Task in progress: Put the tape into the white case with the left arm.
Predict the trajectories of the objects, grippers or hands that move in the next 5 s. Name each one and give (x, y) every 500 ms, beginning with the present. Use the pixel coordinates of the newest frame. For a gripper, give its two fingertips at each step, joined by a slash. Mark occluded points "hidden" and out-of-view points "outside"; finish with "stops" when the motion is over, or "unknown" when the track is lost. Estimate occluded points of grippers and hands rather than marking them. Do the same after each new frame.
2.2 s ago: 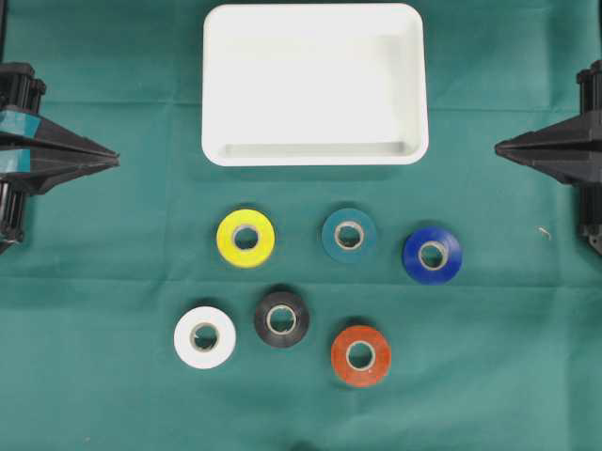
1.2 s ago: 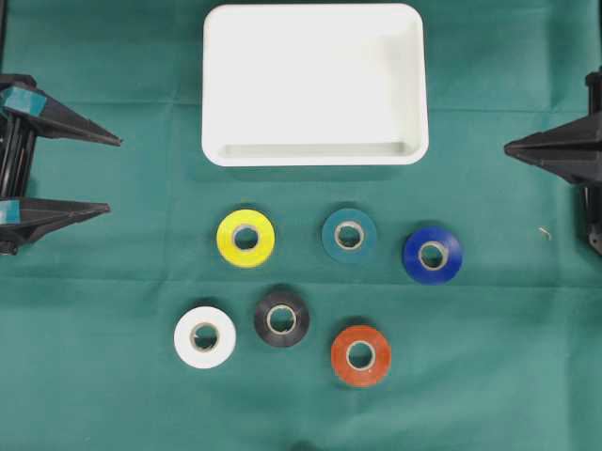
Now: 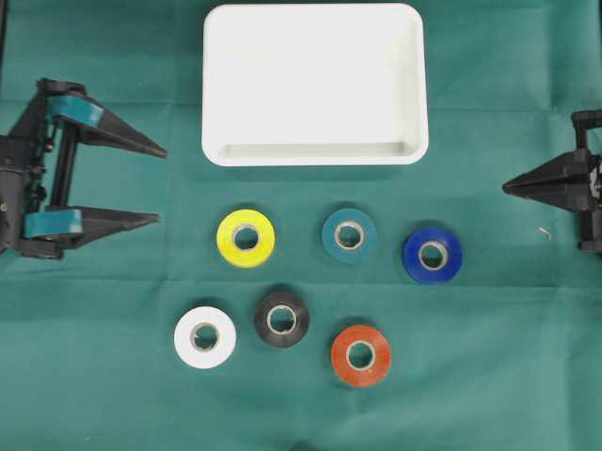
robot's left gripper: (163, 145)/(150, 228) (180, 150)/(168, 232) (179, 153)/(168, 234) (183, 156)/(172, 236) (207, 167)/(198, 244) (224, 178)/(216, 251) (222, 215)/(206, 288) (208, 253)/(186, 323) (217, 265)/(197, 327) (224, 285)/(202, 344) (232, 288)/(211, 345)

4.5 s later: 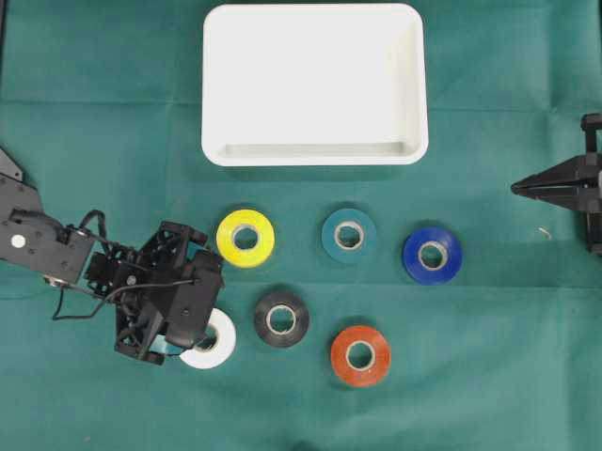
white tape roll: (205, 337) (205, 337) (208, 336) (212, 321) (217, 305) (221, 289) (238, 177) (241, 80) (244, 54) (249, 53) (252, 54)
robot's left gripper: (224, 285)/(203, 344) (232, 288)/(212, 345) (227, 302)/(216, 333) (222, 313)/(216, 329) (214, 333)/(207, 349) (230, 265)/(226, 282) (240, 151)/(241, 167) (236, 45)/(240, 60) (240, 25)/(245, 40) (232, 3)/(250, 55) (224, 25)/(238, 81)

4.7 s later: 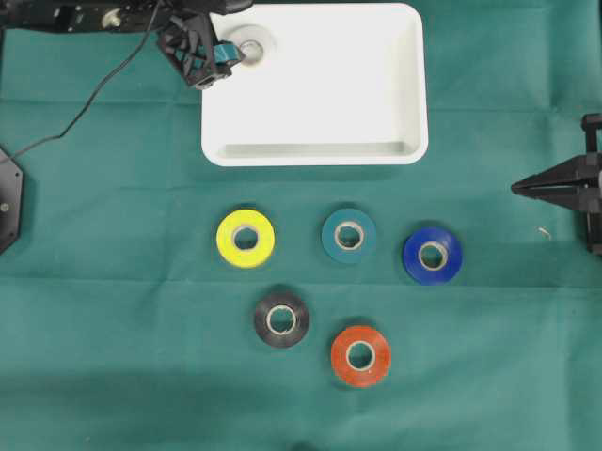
robot's left gripper: (227, 6)/(245, 58) (223, 55)/(232, 115) (208, 148)/(204, 213) (180, 184)/(167, 252) (184, 188)/(171, 256) (240, 217)/(227, 283) (281, 236)/(267, 302) (320, 259)/(306, 322) (355, 297)/(344, 360) (372, 308)/(365, 367) (369, 297)/(364, 354)

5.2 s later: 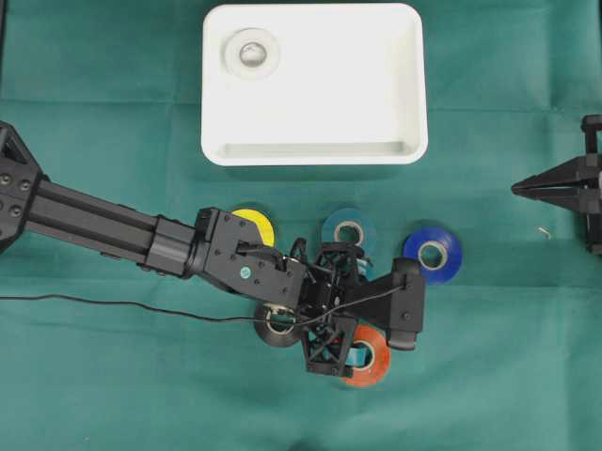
red tape roll: (360, 355) (359, 346) (353, 347) (343, 307) (334, 267) (302, 190) (253, 131) (242, 116) (247, 114) (253, 111) (256, 110)
robot's left gripper: (371, 296)/(366, 352) (368, 318)/(367, 334) (364, 321)/(363, 337) (358, 318)/(355, 336) (346, 249)/(344, 266) (311, 162)/(311, 178) (254, 101)/(255, 117) (246, 87)/(248, 103) (245, 81)/(249, 104) (243, 68)/(251, 118) (256, 99)/(258, 153)

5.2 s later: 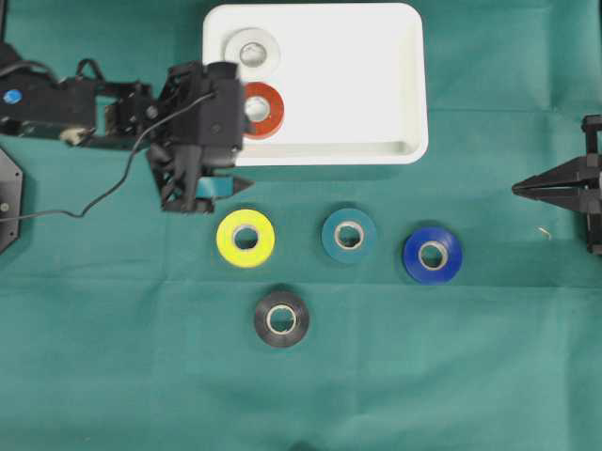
robot's left gripper: (253, 129)/(250, 186) (212, 171)/(205, 231) (173, 181)/(162, 243) (160, 181)/(149, 242) (167, 182)/(155, 243) (241, 194)/(230, 254) (308, 218)/(297, 277) (336, 232)/(326, 287) (349, 237)/(340, 289) (347, 226)/(339, 277) (351, 234)/(343, 283)

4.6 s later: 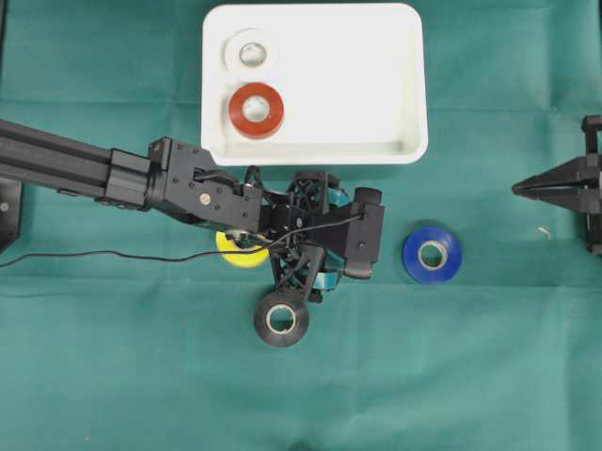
teal tape roll: (349, 235) (349, 235) (347, 239) (346, 242) hidden hidden hidden hidden (320, 62) (319, 69) (318, 74)
robot's left gripper: (348, 228)/(340, 278) (351, 234)/(343, 283) (347, 251)/(344, 266) (340, 255)/(337, 271) (322, 260)/(319, 277) (324, 230)/(320, 247) (314, 121)/(314, 138) (314, 84)/(314, 100) (320, 74)/(320, 90) (319, 56)/(319, 112) (308, 76)/(305, 135)

